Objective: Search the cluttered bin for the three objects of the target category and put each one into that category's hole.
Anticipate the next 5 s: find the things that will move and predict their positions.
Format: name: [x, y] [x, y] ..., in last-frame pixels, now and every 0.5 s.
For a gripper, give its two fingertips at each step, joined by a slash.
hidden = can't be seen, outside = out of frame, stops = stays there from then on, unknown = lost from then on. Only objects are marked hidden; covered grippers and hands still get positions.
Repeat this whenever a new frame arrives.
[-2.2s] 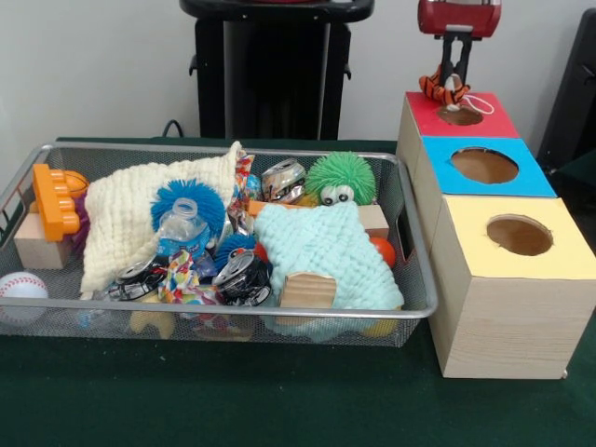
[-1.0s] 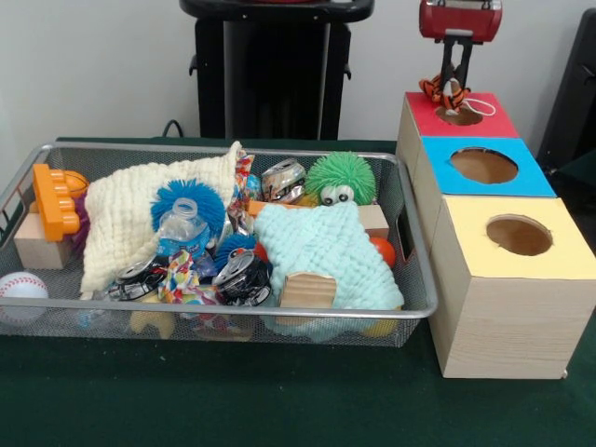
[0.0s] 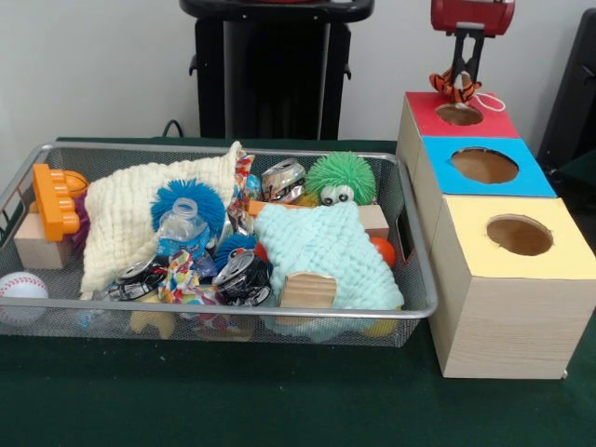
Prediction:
orange striped tiger plush: [455, 85] [461, 89] [461, 98] [456, 111] [455, 114] [454, 113] [456, 104] hidden hidden hidden hidden
gripper: [457, 82]/[457, 82] [468, 77]/[468, 77] [463, 92]/[463, 92] [452, 115]/[452, 115] [449, 122]/[449, 122] [466, 123]/[441, 121] [469, 112]/[443, 109] [463, 93]/[461, 93] [471, 77]/[471, 77] [450, 78]/[450, 78] [352, 86]/[352, 86]

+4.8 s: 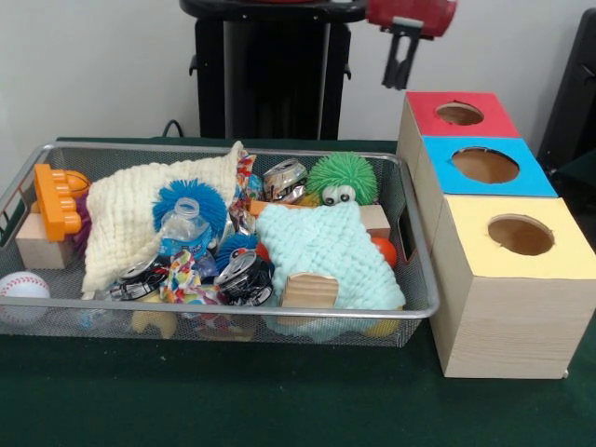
gripper: [389, 84]/[389, 84] [316, 90]/[285, 82] [318, 89]/[284, 83] [308, 102]/[270, 97] [288, 132]/[248, 130] [292, 151]/[250, 150] [289, 157]/[243, 159] [215, 184]/[168, 186] [189, 206]/[145, 207] [213, 219]/[171, 221] [216, 229]/[174, 232]

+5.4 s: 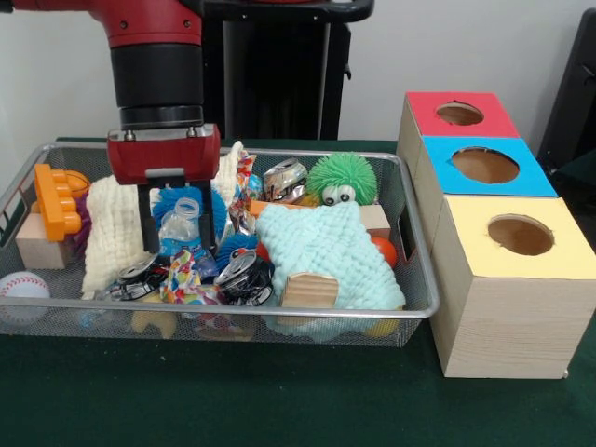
yellow plush animal: [155, 316] [155, 316] [155, 316] [155, 316] [155, 316] [155, 316] [155, 316] [155, 316] [155, 316] [155, 315] [164, 307]
clear bottle with blue label: [186, 235] [186, 235] [186, 235] [186, 235] [186, 235] [186, 235] [186, 235] [186, 235] [187, 235] [192, 233] [209, 224]
crushed black can: [141, 279] [141, 279] [141, 279] [141, 279] [141, 279] [141, 279] [141, 279] [141, 279] [140, 279] [141, 278] [156, 270]
gripper: [199, 247]/[157, 250] [190, 259]/[148, 263] [185, 263]/[144, 267] [174, 274]/[132, 278] [158, 284]/[117, 288] [178, 298]/[137, 301] [183, 299]/[142, 302] [180, 299]/[140, 302] [158, 297]/[118, 299] [153, 297]/[115, 299] [176, 296]/[139, 299]

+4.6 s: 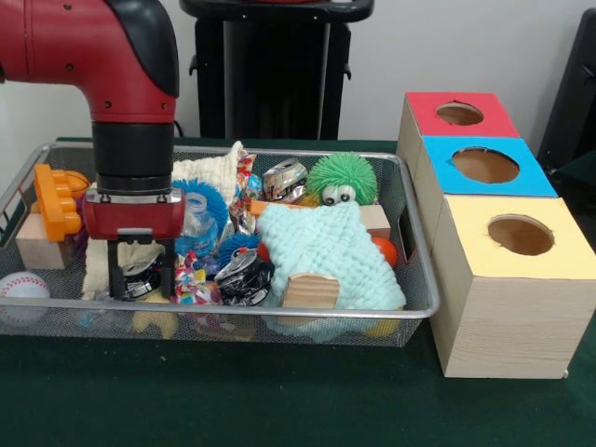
yellow plush animal: [155, 315] [165, 306] [164, 306] [163, 309] [163, 304] [164, 274] [167, 185] [204, 156] [306, 159] [371, 136] [386, 104]
clear bottle with blue label: [196, 231] [210, 223] stops
crushed black can: [143, 277] [158, 269] [158, 271] [158, 276] [159, 277] [155, 275] [162, 288] stops
gripper: [158, 297]/[120, 299] [178, 296]/[141, 298] [177, 297]/[141, 298] [177, 312]/[141, 314] [161, 318]/[159, 318] [163, 289]/[160, 290] [156, 188]/[153, 188] [200, 161]/[198, 161] [321, 168]/[319, 168] [374, 145]/[372, 145] [381, 106]/[379, 106]

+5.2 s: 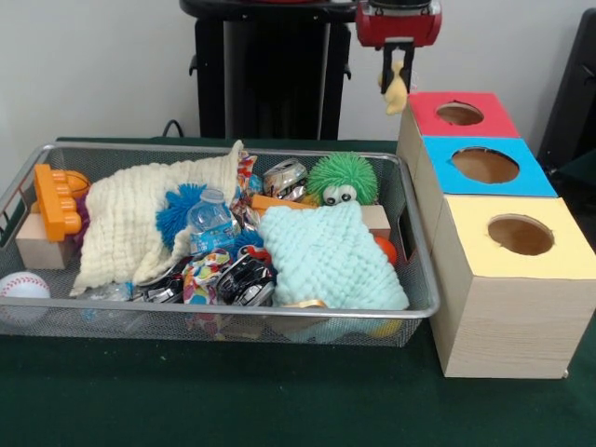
yellow plush animal: [395, 88] [438, 75] [451, 78] [456, 79] [456, 79] [456, 79] [448, 81] [439, 85] [437, 93] [444, 100] [453, 104]
gripper: [391, 94]/[389, 94] [434, 78]/[433, 78] [453, 84]/[452, 84] [454, 88]/[453, 88] [454, 88]/[452, 88] [453, 88]/[452, 88] [449, 85]/[447, 85] [432, 86]/[431, 86] [433, 97]/[431, 97] [441, 106]/[440, 105] [450, 113]/[448, 113]

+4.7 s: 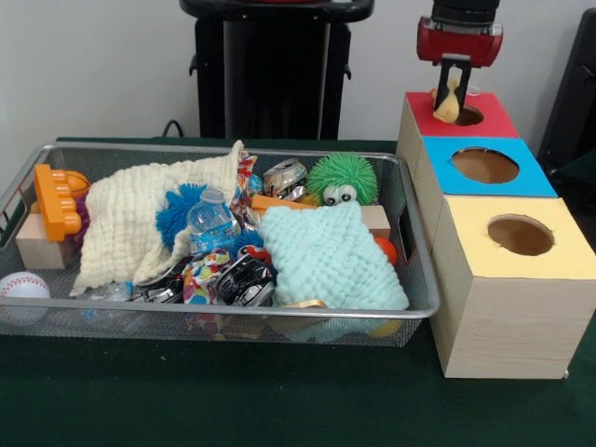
yellow plush animal: [447, 102] [456, 106] [464, 111] stops
gripper: [444, 109]/[442, 109] [454, 117]/[452, 117] [460, 125]/[458, 124] [467, 126]/[443, 124] [468, 126]/[443, 123] [469, 118]/[447, 115] [464, 110]/[464, 110] [485, 106]/[454, 103] [491, 106]/[459, 104] [496, 94]/[465, 92] [481, 82]/[481, 82]

